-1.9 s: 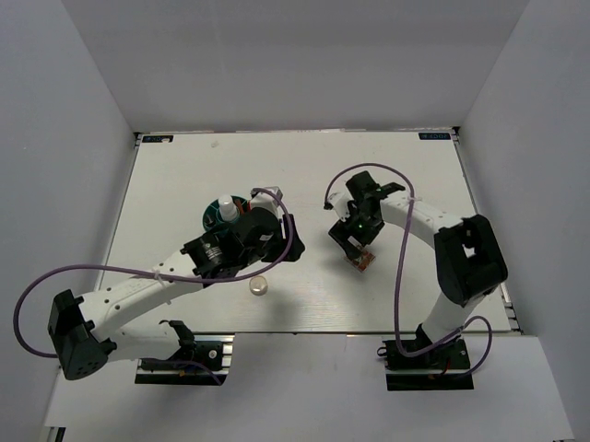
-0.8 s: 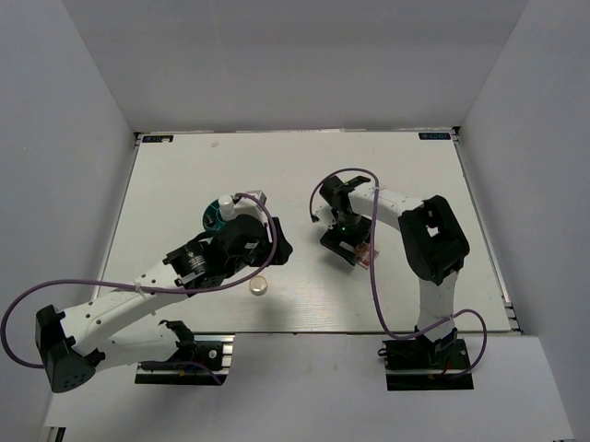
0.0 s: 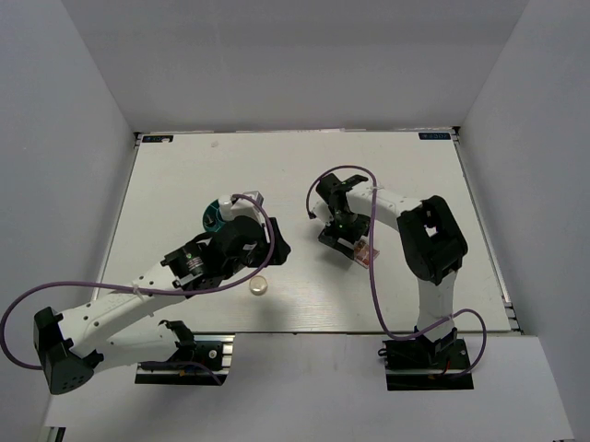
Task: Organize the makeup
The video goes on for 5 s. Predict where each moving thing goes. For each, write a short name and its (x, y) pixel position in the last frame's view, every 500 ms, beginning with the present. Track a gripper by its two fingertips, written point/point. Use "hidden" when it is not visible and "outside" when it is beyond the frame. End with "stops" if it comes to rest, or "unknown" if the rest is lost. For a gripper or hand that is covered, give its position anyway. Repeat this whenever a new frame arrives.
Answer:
small eyeshadow palette: (365, 252) (365, 252) (357, 250) (325, 235) hidden hidden hidden (226, 230) stops
robot's left gripper: (267, 248)/(289, 248) (267, 248)/(288, 247) (267, 243)/(288, 242) (276, 211)/(298, 213) (282, 173)/(304, 180) (270, 169)/(293, 176) (258, 166)/(281, 171) (257, 169)/(279, 174) stops
robot's right gripper: (352, 258)/(365, 236) (354, 259)/(366, 240) (354, 258)/(365, 242) (315, 230)/(322, 215) (268, 233)/(271, 215) (220, 217)/(231, 201) (210, 212)/(227, 200) (222, 229)/(241, 219) (219, 217)/(239, 209) (220, 221)/(239, 213) (221, 223)/(240, 217)

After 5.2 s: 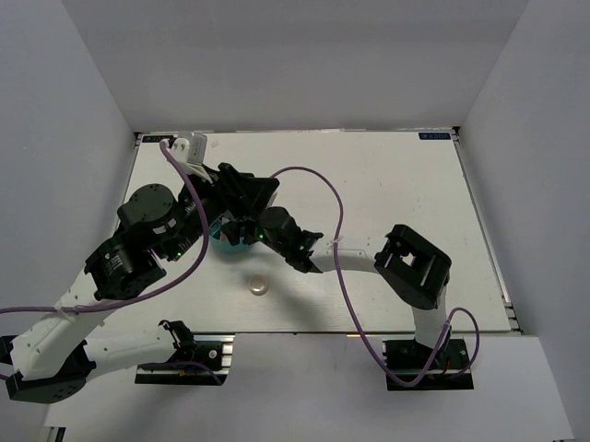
robot's left gripper: (255, 173)/(277, 178) (254, 173)/(277, 177) (254, 173)/(277, 177) (253, 177)/(276, 181) (243, 192)/(264, 194) (240, 191)/(261, 193) (237, 189)/(259, 191) stops
robot's right gripper: (222, 226)/(242, 219) (220, 227)/(244, 219) (220, 228)/(244, 220) (232, 233)/(252, 216) (263, 232)/(264, 224) (252, 228)/(251, 213) (247, 230)/(246, 218) (243, 237)/(242, 226) (241, 234)/(240, 223) (240, 237)/(238, 228) (238, 232)/(238, 228)

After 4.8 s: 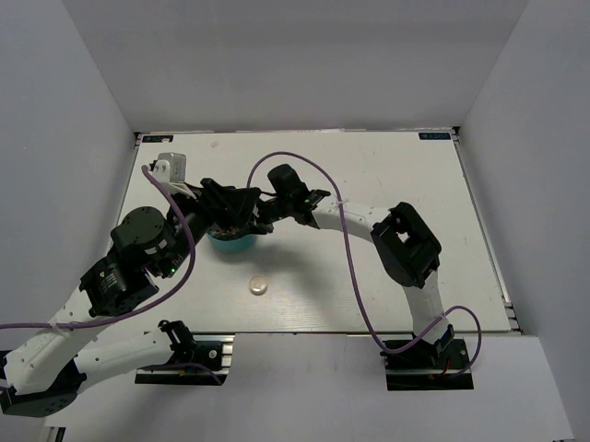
robot's left gripper: (236, 186)/(259, 187) (236, 186)/(258, 187) (237, 186)/(259, 188) (235, 187)/(257, 188) (234, 187)/(256, 188) (234, 187)/(256, 188) (233, 187)/(255, 188) (232, 187)/(254, 188) (231, 187)/(252, 189) (230, 187)/(252, 189) (253, 218)/(261, 219)
robot's right gripper: (238, 233)/(238, 229) (238, 230)/(238, 227) (239, 229)/(239, 225) (242, 225)/(241, 222) (244, 222)/(244, 218) (247, 225)/(246, 222) (248, 226)/(247, 223) (250, 221)/(248, 217) (254, 226)/(251, 220) (254, 230)/(248, 217) (287, 219)/(287, 218)

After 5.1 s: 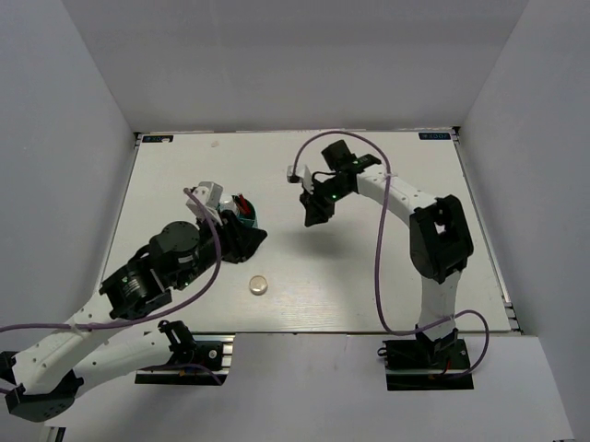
round beige compact: (258, 285) (258, 285) (258, 285) (258, 285) hidden (260, 283) hidden (264, 283) (271, 286) (281, 291) (285, 291)
robot's left gripper: (259, 230)/(267, 232) (264, 264)/(286, 265) (242, 285)/(266, 277) (237, 298)/(263, 291) (248, 293)/(273, 287) (250, 283)/(272, 278) (251, 289)/(274, 284) (254, 288)/(271, 285) (270, 289)/(287, 289) (274, 298)/(296, 301) (275, 299)/(298, 302)
robot's right gripper: (305, 226)/(306, 219) (319, 257)/(316, 232) (307, 264)/(303, 239) (309, 253)/(309, 227) (309, 248)/(313, 222) (317, 250)/(323, 224) (319, 249)/(324, 222) (320, 248)/(326, 222) (321, 246)/(327, 221) (323, 244)/(330, 219) (325, 243)/(332, 218)

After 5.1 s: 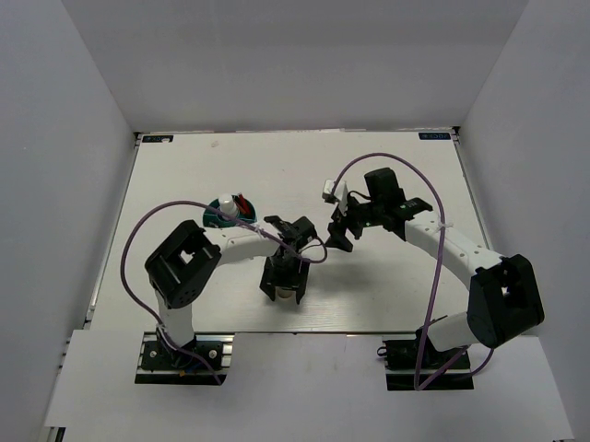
round beige compact: (285, 291) (282, 290) (281, 290) (281, 291) (281, 292) (281, 292) (282, 291) (284, 285) (287, 256) (287, 235) hidden
robot's left gripper: (275, 299)/(297, 302) (268, 296)/(291, 299) (268, 294)/(290, 299) (270, 287)/(292, 292) (271, 285)/(292, 290) (271, 290)/(292, 294) (274, 291)/(291, 294) (276, 285)/(293, 288) (278, 256)/(295, 257) (274, 233)/(293, 230) (255, 238)/(272, 230)
robot's right gripper: (325, 243)/(332, 218) (326, 245)/(333, 220) (327, 246)/(334, 221) (328, 247)/(335, 222) (329, 247)/(336, 222) (329, 247)/(336, 222) (329, 247)/(336, 222) (331, 249)/(337, 223) (340, 264)/(343, 237) (342, 268)/(344, 240) (344, 270)/(345, 243)

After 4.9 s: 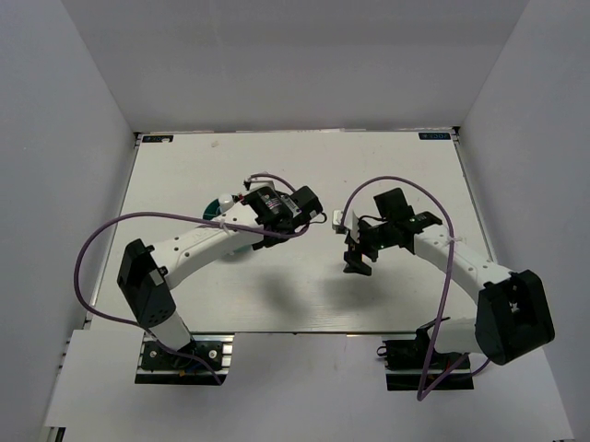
robot's left gripper: (258, 239)/(276, 232) (243, 232)/(259, 224) (235, 233)/(250, 225) (235, 235)/(249, 227) (236, 226)/(250, 217) (235, 224)/(249, 215) (233, 227)/(246, 218) (230, 230)/(244, 220) (231, 230)/(244, 220) (232, 231)/(249, 218) (237, 225)/(263, 210)

